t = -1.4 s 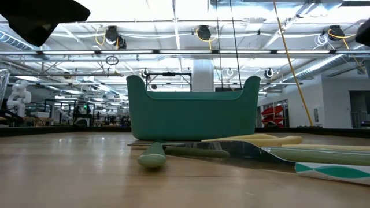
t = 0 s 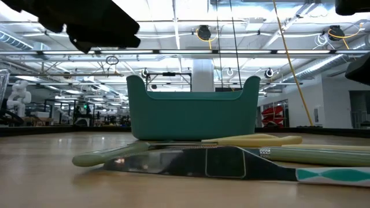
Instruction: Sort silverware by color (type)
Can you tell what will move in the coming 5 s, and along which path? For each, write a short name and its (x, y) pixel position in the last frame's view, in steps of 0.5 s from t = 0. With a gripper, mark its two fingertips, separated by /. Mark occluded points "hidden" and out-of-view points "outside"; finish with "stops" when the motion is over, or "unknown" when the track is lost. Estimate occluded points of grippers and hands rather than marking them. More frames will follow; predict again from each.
knife with white and teal patterned handle: (249, 168) hidden hidden hidden hidden (215, 39) (216, 59) (216, 79) hidden hidden hidden
robot's left gripper: (142, 44)/(141, 30) (156, 55)/(156, 44) (162, 44)/(161, 36) (167, 31)/(166, 23) (168, 21)/(166, 14) (174, 22)/(173, 18) (173, 23)/(169, 17) (135, 36)/(127, 31) stops
robot's right gripper: outside outside/(367, 103) outside outside (249, 17)/(248, 19) (232, 39)/(232, 40) (222, 65)/(223, 66) (218, 83)/(218, 83) (226, 103)/(226, 103) (226, 104)/(226, 105) (223, 105)/(224, 106)

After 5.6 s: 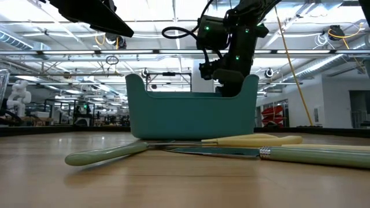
green-handled knife: (117, 153) (117, 153) (117, 153) (117, 153) (117, 153) (117, 153) (116, 153) (116, 153) (105, 155) (95, 157) (87, 159)
robot's left gripper: (134, 35)/(127, 29) (135, 34)/(128, 28) (134, 42)/(127, 35) (150, 30)/(143, 18) (157, 36)/(153, 24) (158, 39)/(155, 28) (158, 40)/(154, 30) (158, 40)/(154, 29) (157, 36)/(153, 23) (163, 7)/outside outside
robot's right gripper: (225, 121)/(226, 121) (220, 104)/(222, 104) (228, 51)/(228, 54) (275, 50)/(270, 55) (288, 100)/(280, 101) (285, 136)/(275, 133) (293, 148)/(283, 144) (299, 154)/(294, 152) (296, 103)/(289, 104) (364, 69)/(345, 72) outside

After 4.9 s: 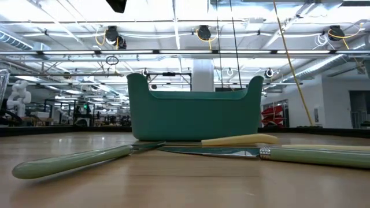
robot's right gripper: outside outside outside outside outside outside outside (187, 5)/(188, 18) (188, 9)/(188, 21) (189, 9)/(188, 20) (192, 9)/(191, 21)

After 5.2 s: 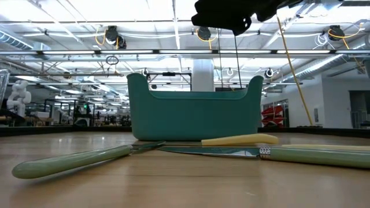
green-handled knife: (87, 159) (87, 159) (87, 159) (87, 159) (87, 159) (87, 159) (87, 159) (87, 159) (87, 159) (88, 164) (89, 169)
yellow-handled knife: (212, 142) (212, 142) (212, 142) (212, 142) (212, 142) (212, 142) (212, 142) (212, 142) (212, 142) (212, 124) (212, 103)
teal plastic bin: (195, 112) (195, 112) (195, 112) (195, 112) (195, 112) (195, 112) (191, 112) (186, 112) stops
clear plastic container: (2, 95) (2, 95) (2, 97) (5, 103) stops
robot's right gripper: (194, 7)/(192, 21) outside/(195, 12) outside/(194, 9) outside/(195, 12) (204, 1)/(199, 17) (249, 44)/(241, 54) (258, 107)/(252, 108) (256, 119)/(250, 119) (264, 150)/(258, 146) (270, 152)/(267, 151) (270, 108)/(267, 108)

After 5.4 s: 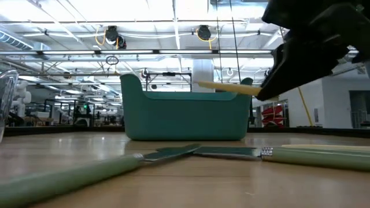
yellow-handled knife: (213, 86) (225, 32) hidden hidden hidden hidden hidden hidden hidden hidden hidden
robot's right gripper: (259, 96)/(258, 96) (249, 56)/(248, 57) outside outside outside outside outside outside outside outside outside

